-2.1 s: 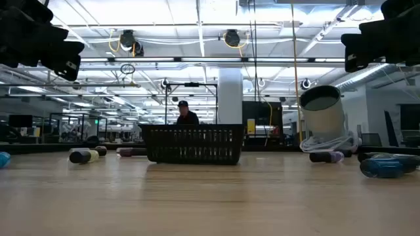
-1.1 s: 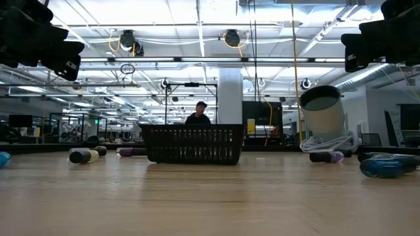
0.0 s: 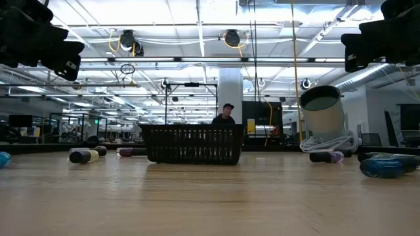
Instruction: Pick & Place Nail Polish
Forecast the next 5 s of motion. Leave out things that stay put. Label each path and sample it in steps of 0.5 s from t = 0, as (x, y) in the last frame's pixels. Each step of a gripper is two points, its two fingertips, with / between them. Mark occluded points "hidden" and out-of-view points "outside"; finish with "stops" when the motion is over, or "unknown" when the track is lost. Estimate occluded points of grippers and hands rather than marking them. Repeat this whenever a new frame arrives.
pink nail polish bottle: (337, 153) (337, 153) (337, 153) (337, 153) (337, 153) (337, 153) (337, 153) (336, 153) (327, 150) (313, 144) (299, 128)
robot's right gripper: (348, 46)/(335, 53) (348, 38)/(335, 49) (348, 29)/(335, 41) (324, 58)/(319, 64) (305, 98)/(310, 98) (329, 149)/(336, 147) (330, 163)/(337, 162) (338, 168)/(341, 166) (339, 168)/(341, 167) (328, 163)/(329, 163) (285, 130)/(286, 131)

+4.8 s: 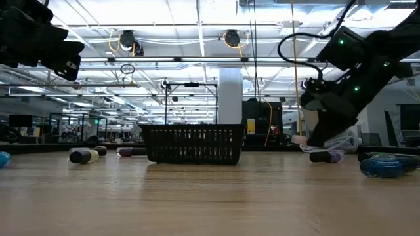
pink nail polish bottle: (304, 141) (291, 108) (278, 74) (254, 70) (217, 85) (204, 108) (216, 129) (229, 126) (227, 118) (222, 111) (221, 110)
black plastic basket: (192, 144) (192, 144) (192, 144) (192, 144) (192, 144) (192, 144) (195, 139) (208, 143) stops
robot's right gripper: (301, 146)/(302, 147) (271, 104)/(271, 106) (272, 78)/(270, 80) (250, 83)/(248, 85) (209, 94)/(209, 95) (202, 119)/(203, 120) (218, 138)/(219, 139) (232, 135)/(232, 135) (227, 122)/(227, 123) (223, 119)/(223, 120) (221, 117)/(221, 118)

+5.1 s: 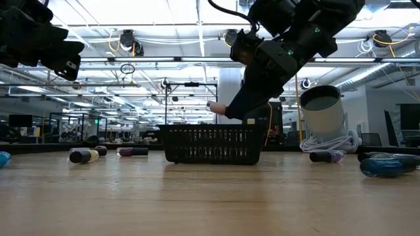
pink nail polish bottle: (221, 109) (219, 153) stops
green nail polish bottle: (375, 158) (375, 158) (375, 158) (375, 158) (375, 158) (375, 158) (371, 148) (355, 127) (310, 81) (312, 18) (328, 1)
robot's right gripper: (221, 117)/(221, 118) (221, 117)/(221, 118) (274, 108)/(273, 110) (351, 146)/(341, 146) (359, 168)/(349, 165) (364, 174)/(354, 171) (360, 172)/(357, 171) (323, 124)/(322, 124) (281, 76)/(280, 77) (294, 2)/(291, 5) outside

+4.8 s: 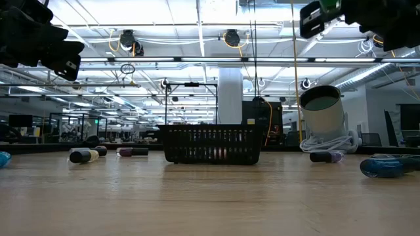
green nail polish bottle: (328, 1) hidden hidden hidden (295, 4) (292, 28) (291, 52) (288, 63) (294, 48) (299, 35) hidden
robot's right gripper: outside outside outside outside outside (278, 37)/(279, 38) (279, 46)/(281, 46) (277, 59)/(278, 60) (271, 41)/(270, 44) outside/(277, 2) outside

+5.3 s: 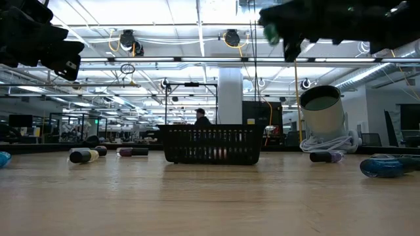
green nail polish bottle: (270, 29) (238, 77) (207, 125) (200, 142) (200, 151) stops
dark gray nail polish bottle: (396, 161) (396, 161) (396, 161) (396, 161) (396, 161) (396, 161) (396, 161) (396, 161) (396, 161) (402, 161) (415, 161)
robot's right gripper: (250, 26)/(250, 30) (192, 92)/(192, 94) (192, 128)/(193, 129) (191, 126)/(193, 129) (206, 104)/(206, 108) (314, 101)/(316, 102) (361, 129)/(363, 133) (370, 158)/(372, 161) (358, 160)/(362, 159) (370, 143)/(367, 147) outside

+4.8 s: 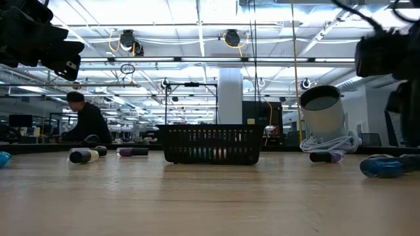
dark gray nail polish bottle: (415, 161) (415, 161) (404, 160) (390, 159) (379, 158) (380, 158) (387, 158) (394, 158) (402, 159) (401, 160) (398, 161)
robot's right gripper: (399, 132)/(394, 141) outside/(411, 146) outside (413, 167)/(404, 163) outside (401, 163)/(393, 157) (363, 153)/(349, 146) (346, 151)/(333, 145) (395, 147)/(388, 146) (395, 166)/(389, 163) (398, 175)/(389, 171)

